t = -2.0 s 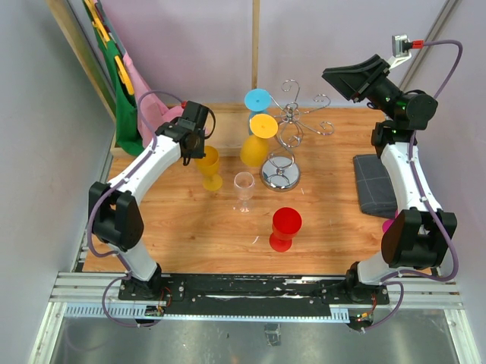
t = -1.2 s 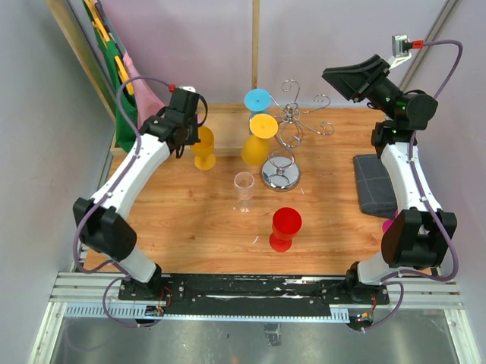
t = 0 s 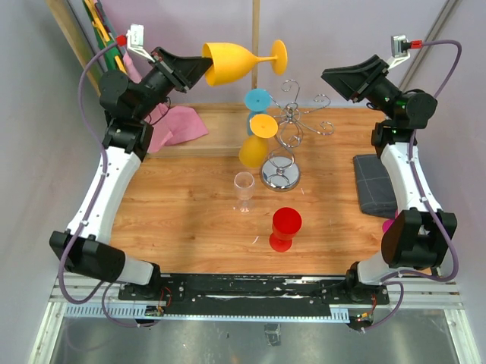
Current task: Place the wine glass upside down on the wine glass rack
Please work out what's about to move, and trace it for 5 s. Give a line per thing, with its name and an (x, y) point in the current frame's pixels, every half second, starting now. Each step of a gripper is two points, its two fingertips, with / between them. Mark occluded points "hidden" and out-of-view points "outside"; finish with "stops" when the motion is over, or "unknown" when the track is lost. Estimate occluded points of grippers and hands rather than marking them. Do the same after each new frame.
yellow wine glass: (238, 62) (225, 63) (216, 64) (221, 67) (218, 67) (217, 68) (221, 64) (259, 41) (302, 28) (307, 46) (301, 61)
robot's left gripper: (211, 58)/(211, 58) (211, 57)/(211, 57) (206, 59)/(206, 59) (212, 61)/(212, 61) (209, 61)/(209, 61) (210, 61)/(210, 61) (217, 62)/(202, 61) (209, 63)/(194, 60) (208, 65)/(195, 62) stops
robot's right gripper: (324, 73)/(324, 71) (305, 72)/(304, 67) (293, 64)/(285, 57) (286, 66)/(276, 60) (275, 68)/(266, 64) (269, 66)/(268, 66) (268, 67)/(267, 67) (298, 50)/(297, 50) (331, 39)/(330, 39) (318, 49)/(319, 49) (310, 60)/(311, 60)

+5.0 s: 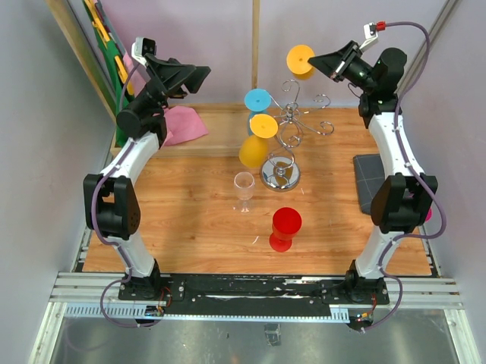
yellow wine glass: (301, 62) (298, 63) (293, 75) (285, 85) (281, 92) (283, 94) (284, 95) (285, 96) (288, 93) (288, 93) (295, 97)
robot's right gripper: (310, 59)/(310, 60) (307, 57)/(307, 57) (301, 66)/(301, 66) (291, 74)/(291, 74) (285, 82)/(285, 83) (286, 85)/(287, 85) (287, 86)/(287, 86) (289, 86)/(289, 86) (295, 83)/(295, 83) (295, 83)/(295, 84) (302, 87)/(302, 87)

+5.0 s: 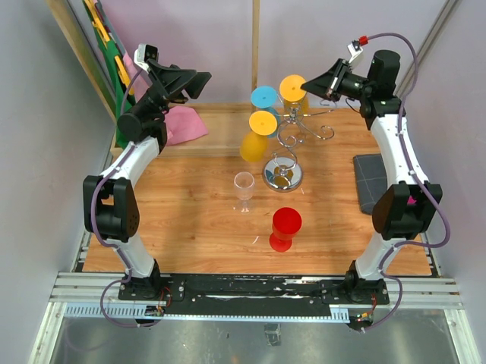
robot's left gripper: (209, 73)/(196, 70) (209, 73)/(196, 70) (209, 73)/(196, 70) (209, 73)/(196, 70) (209, 74)/(197, 70) (210, 76)/(198, 72) (217, 105)/(213, 101) (209, 148)/(217, 145) (219, 182)/(230, 182) (226, 175)/(236, 175) (228, 173)/(238, 173)
robot's right gripper: (302, 87)/(302, 87) (310, 84)/(310, 84) (312, 78)/(312, 79) (303, 78)/(303, 79) (302, 74)/(304, 78) (316, 71)/(319, 76) (340, 61)/(345, 64) (336, 84)/(341, 88) stops

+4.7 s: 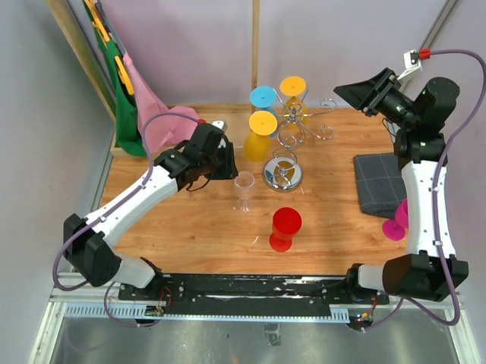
clear wine glass: (244, 190) (245, 189) (244, 187) (243, 189) (235, 185) (222, 154) (225, 106) (232, 61) (252, 58) (246, 60) (235, 58)
robot's left gripper: (226, 173)/(236, 172) (230, 175)/(239, 175) (233, 175)/(237, 175) (234, 177)/(235, 177) (222, 177)/(222, 177) (191, 151)/(192, 151) (183, 102)/(184, 102) (209, 61)/(209, 60) (226, 55)/(226, 55) (223, 52)/(223, 52) (216, 57)/(215, 57)
robot's right gripper: (336, 88)/(341, 91) (336, 86)/(341, 90) (336, 86)/(341, 89) (336, 86)/(341, 89) (336, 87)/(340, 90) (336, 86)/(340, 90) (335, 86)/(340, 89) (335, 85)/(340, 88) (330, 75)/(333, 76) (321, 52)/(315, 52) (307, 52)/(295, 52)

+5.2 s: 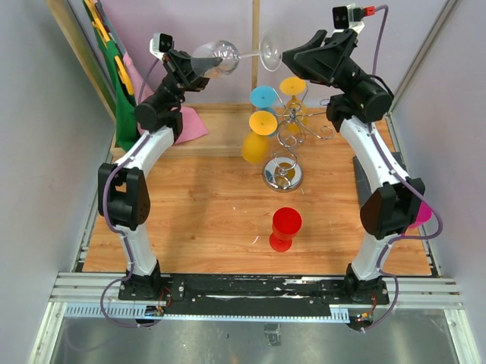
clear wine glass: (230, 57) (230, 58) (230, 59) (231, 59) (259, 45) (309, 49) (340, 61) (336, 82) (325, 97) (317, 107) (321, 111)
robot's left gripper: (215, 58)/(215, 58) (216, 59)/(215, 59) (216, 60)/(216, 60) (221, 60)/(208, 57) (220, 69)/(208, 65) (217, 70)/(207, 66) (217, 78)/(207, 75) (217, 80)/(209, 77) (218, 83)/(210, 80) stops
robot's right gripper: (295, 55)/(281, 54) (279, 54)/(268, 55) (269, 52)/(268, 52) (265, 56)/(264, 56) (297, 45)/(296, 45) (356, 38)/(355, 37) (349, 57)/(349, 58) (344, 77)/(344, 78) (328, 88)/(328, 89) (320, 100)/(321, 101) (324, 101)/(324, 102)

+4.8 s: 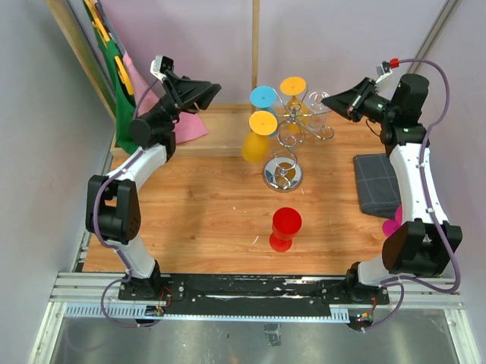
clear wine glass: (318, 110) (326, 114) (329, 115) (327, 114) stops
robot's left gripper: (219, 85)/(211, 82) (219, 85)/(211, 82) (219, 85)/(211, 82) (219, 85)/(211, 82) (219, 85)/(211, 82) (219, 86)/(211, 83) (222, 90)/(214, 86) (225, 104)/(224, 101) (231, 145)/(236, 143) (246, 181)/(252, 182) (265, 212)/(271, 215)
robot's right gripper: (322, 101)/(322, 101) (331, 105)/(332, 106) (336, 103)/(336, 104) (335, 97)/(335, 98) (333, 90)/(334, 94) (333, 89)/(335, 95) (343, 89)/(346, 96) (361, 86)/(366, 94) (362, 92)/(368, 100) (361, 94)/(367, 103) (361, 95)/(367, 104)

